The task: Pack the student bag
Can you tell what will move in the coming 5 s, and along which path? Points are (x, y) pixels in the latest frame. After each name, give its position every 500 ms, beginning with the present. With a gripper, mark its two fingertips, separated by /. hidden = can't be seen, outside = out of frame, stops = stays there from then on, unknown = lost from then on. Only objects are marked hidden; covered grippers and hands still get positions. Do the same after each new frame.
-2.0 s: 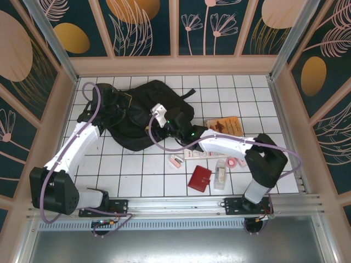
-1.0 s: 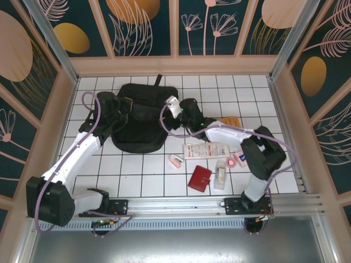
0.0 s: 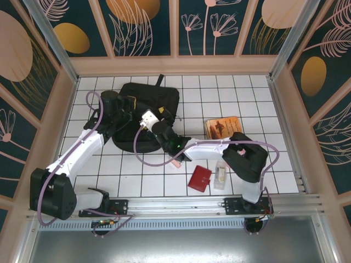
black backpack: (143, 117) (143, 117) (143, 118) (157, 123) (157, 124) (157, 124) (157, 124) (157, 124) (155, 122) (154, 117) (150, 117)
robot's left gripper: (134, 101)/(134, 100) (134, 100)/(134, 100) (124, 94)/(129, 81) (116, 85)/(133, 88) (142, 103)/(151, 115) (141, 107)/(149, 119) (151, 112)/(152, 113) (149, 106)/(149, 107) (147, 94)/(148, 94) (141, 90)/(142, 90) (139, 92)/(140, 91)
robot's right gripper: (145, 123)/(160, 110) (150, 115)/(155, 111) (157, 107)/(158, 107) (172, 108)/(173, 108) (172, 111)/(172, 110) (172, 111)/(172, 111) (172, 111)/(173, 111) (175, 106)/(183, 97) (210, 85)/(229, 85) (181, 113)/(196, 115) (173, 116)/(190, 118)

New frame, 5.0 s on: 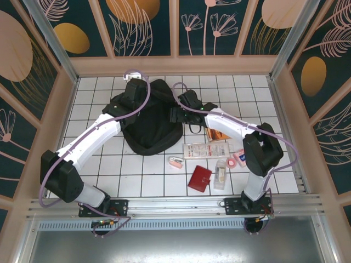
black backpack: (150, 117) (149, 116) (148, 116) (148, 116) (147, 116) (149, 114) (151, 112) (153, 105) (150, 107) stops
small pink stapler: (176, 162) (176, 162) (176, 162) (176, 162) hidden hidden (159, 118) (148, 111) (137, 114) (130, 115) (130, 115)
robot's left gripper: (139, 92)/(140, 91) (141, 90)/(142, 90) (139, 95)/(140, 95) (141, 96)/(142, 95) (140, 96)/(141, 95) (141, 96)/(142, 95) (148, 89)/(148, 89) (150, 88)/(151, 87) (143, 88)/(144, 88) stops
robot's right gripper: (173, 116)/(190, 118) (181, 129)/(197, 127) (169, 159)/(181, 149) (170, 165)/(178, 156) (173, 166)/(178, 160) (171, 151)/(177, 147) (154, 116)/(159, 116) (145, 99)/(156, 102) (157, 107)/(169, 107) (197, 140)/(211, 143) (216, 165)/(232, 172)

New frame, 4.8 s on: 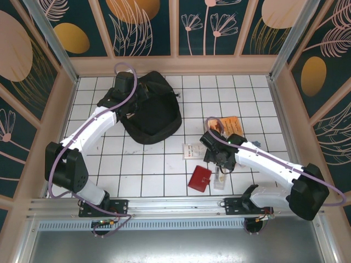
small clear plastic case: (220, 175) (220, 175) (220, 175) (199, 152) (165, 113) (156, 106) (149, 101) stops
robot's right gripper: (211, 158)/(227, 163) (215, 170)/(230, 177) (216, 173)/(226, 177) (208, 153)/(217, 158) (163, 109)/(170, 114) (151, 101)/(157, 108) (148, 96)/(158, 105) (167, 105)/(180, 109) (219, 149)/(233, 157) (229, 163)/(239, 174) (230, 160)/(240, 171)

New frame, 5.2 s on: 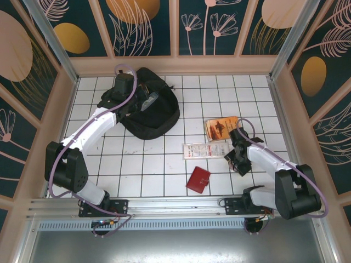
pink tape roll: (234, 163) (231, 161) (168, 112) (151, 104) hidden hidden hidden hidden hidden hidden hidden
robot's right gripper: (231, 161)/(240, 171) (227, 159)/(235, 167) (167, 108)/(175, 113) (147, 101)/(155, 107) (140, 95)/(150, 104) (152, 95)/(161, 99) (188, 139)/(203, 144) (196, 180)/(211, 187) (199, 183)/(210, 190) (199, 183)/(209, 189) (193, 172)/(205, 178)

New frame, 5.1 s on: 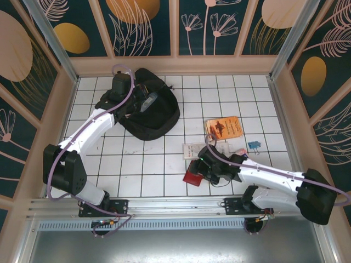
red wallet: (195, 173) (195, 173) (195, 173) (195, 173) (194, 173) (192, 172) (184, 160) (169, 133) (154, 106) (151, 102) (152, 102)
robot's right gripper: (192, 171)/(205, 177) (194, 174)/(208, 180) (194, 174)/(207, 180) (196, 175)/(207, 179) (197, 174)/(206, 179) (196, 172)/(201, 176) (196, 166)/(198, 167) (183, 125)/(184, 125) (160, 101)/(161, 101) (150, 92)/(156, 99) (179, 94)/(188, 100)

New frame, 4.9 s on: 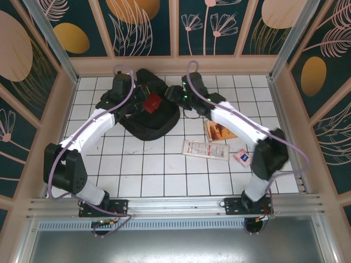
pink and blue packet: (243, 158) (243, 158) (243, 158) (243, 158) (243, 156) (229, 139) (174, 105) (158, 106) (157, 109) (160, 110) (160, 110)
robot's right gripper: (169, 94)/(177, 99) (228, 131)/(242, 144) (239, 143)/(251, 159) (238, 148)/(251, 163) (236, 153)/(247, 165) (230, 134)/(240, 144) (160, 99)/(171, 104) (149, 102)/(160, 107) (149, 99)/(163, 104) (166, 107)/(180, 107) (249, 124)/(259, 137)

